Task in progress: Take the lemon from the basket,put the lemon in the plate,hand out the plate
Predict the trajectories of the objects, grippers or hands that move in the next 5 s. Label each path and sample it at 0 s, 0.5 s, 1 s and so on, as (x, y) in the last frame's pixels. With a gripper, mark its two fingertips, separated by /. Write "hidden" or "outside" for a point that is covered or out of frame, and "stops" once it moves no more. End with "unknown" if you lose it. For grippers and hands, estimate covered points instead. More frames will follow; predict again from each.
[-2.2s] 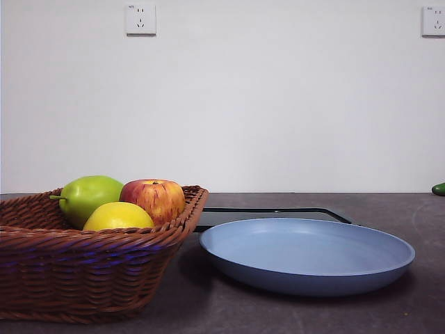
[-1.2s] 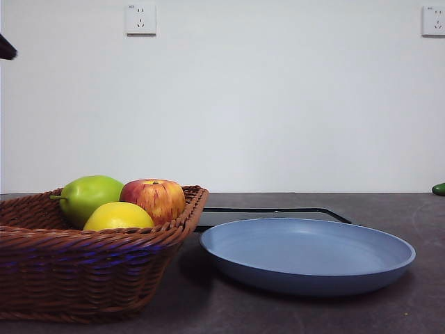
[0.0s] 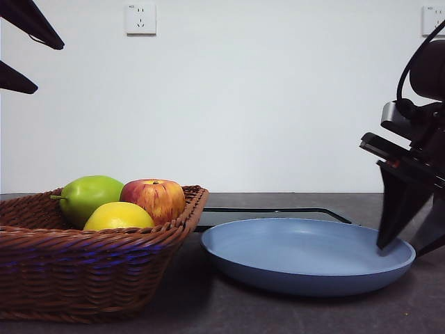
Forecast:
yellow lemon: (119, 228) (119, 228) (119, 228) (115, 228) (100, 227) (104, 194) (216, 65) (249, 123) (262, 127) (263, 137) (256, 176)
blue plate: (307, 257) (319, 232) (326, 147) (338, 124) (339, 125) (334, 136) (305, 180) (285, 171) (288, 151) (284, 153) (275, 186)
left gripper: (61, 47)/(35, 90) (63, 44)/(29, 107) (107, 124)/(55, 176) (142, 202)/(82, 234) (138, 233)/(70, 244) (139, 210)/(87, 218) (255, 71)/(209, 103) (289, 121)/(227, 142) (275, 65)/(214, 100) (262, 18)/(204, 65) outside
right gripper: (380, 247)/(407, 259) (395, 222)/(401, 228) (401, 140)/(408, 147) (415, 117)/(421, 123) (418, 118)/(424, 125) (414, 128)/(420, 134) (387, 171)/(393, 176) (371, 160)/(377, 166) (367, 142)/(373, 146) (349, 146)/(354, 150) (327, 182)/(332, 186)

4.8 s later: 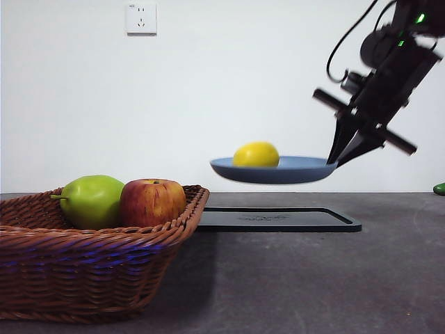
yellow lemon: (256, 159) (257, 196) (261, 200) stops
blue plate: (274, 170) (275, 206) (280, 211) stops
left gripper: outside outside outside outside outside (92, 35)/(88, 41) (72, 53)/(68, 59) (64, 44)/(61, 51) outside outside outside
right gripper: (327, 166)/(332, 170) (327, 201)/(332, 205) (326, 205)/(348, 217) (354, 111)/(365, 115) outside outside (407, 71)/(410, 78) stops

